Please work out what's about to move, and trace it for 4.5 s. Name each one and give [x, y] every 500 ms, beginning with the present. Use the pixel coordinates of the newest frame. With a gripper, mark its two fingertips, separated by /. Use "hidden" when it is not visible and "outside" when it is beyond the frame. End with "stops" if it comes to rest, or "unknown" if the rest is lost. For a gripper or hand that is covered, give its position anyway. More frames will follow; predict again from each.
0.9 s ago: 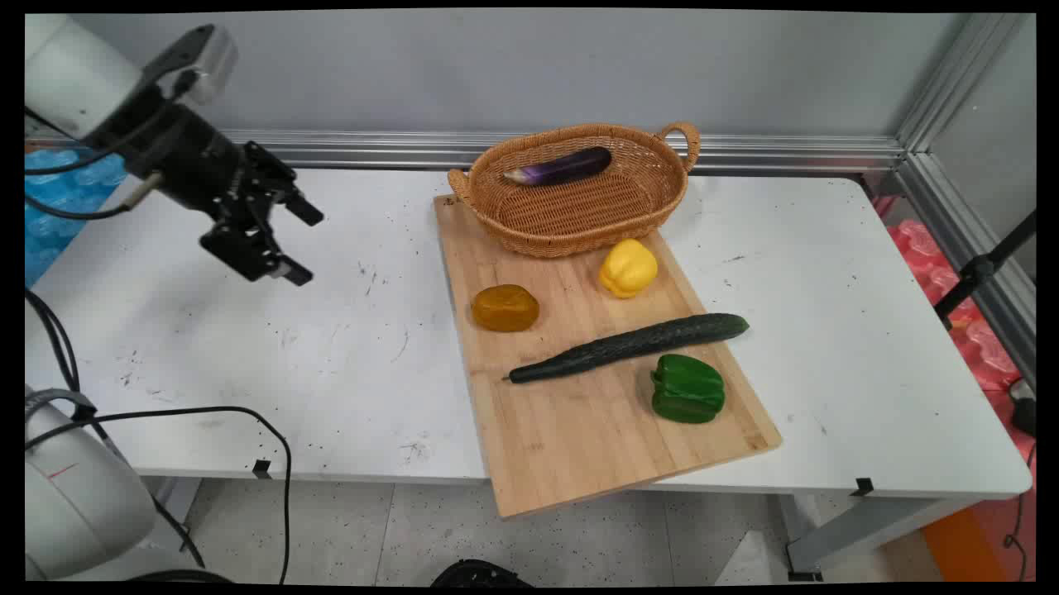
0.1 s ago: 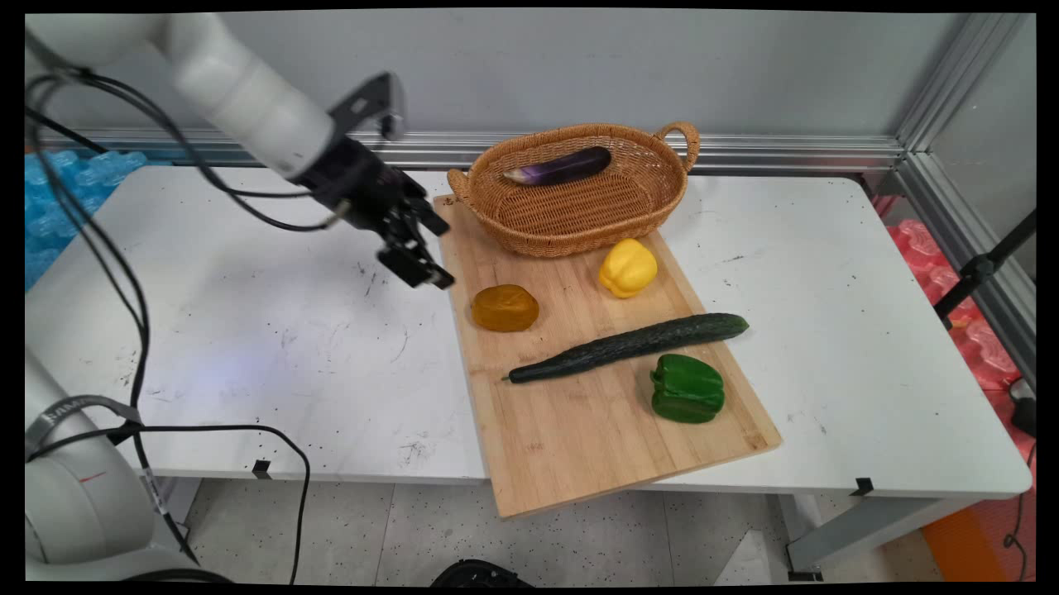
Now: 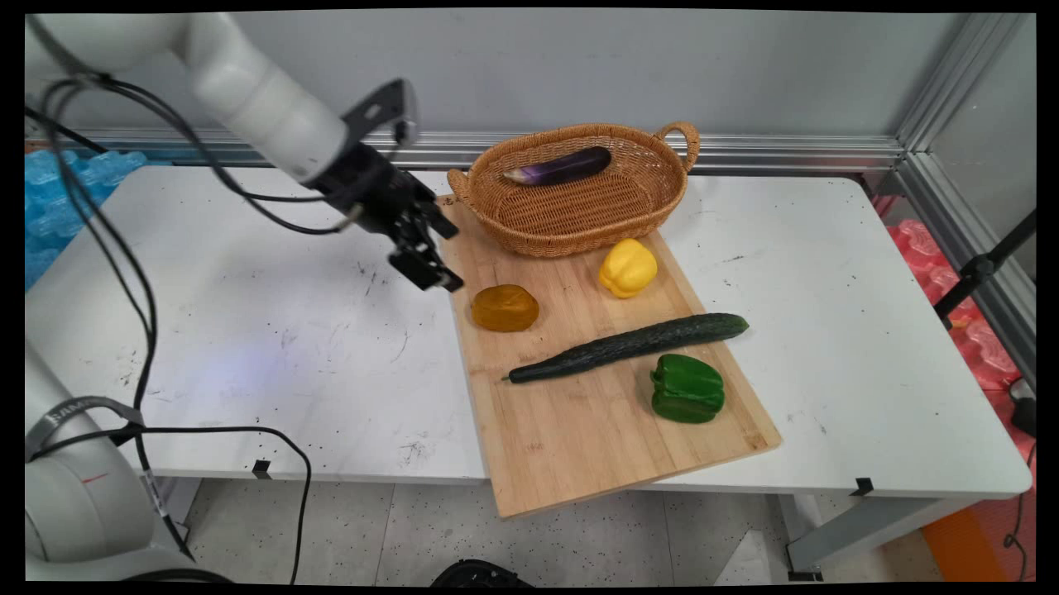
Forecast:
brown potato: [505, 307] [505, 307] [505, 307] [503, 301] [501, 262] [503, 190] [525, 139] [563, 121] [595, 136] [612, 158]
black robot gripper: [458, 286]/[453, 233] [492, 307]/[486, 258] [511, 320]/[504, 279] [513, 316]/[505, 280] [511, 277]/[501, 243] [516, 202]/[507, 174] [540, 148]/[530, 125] [577, 130]/[568, 108] [608, 145]/[600, 123] [626, 166]/[617, 143]

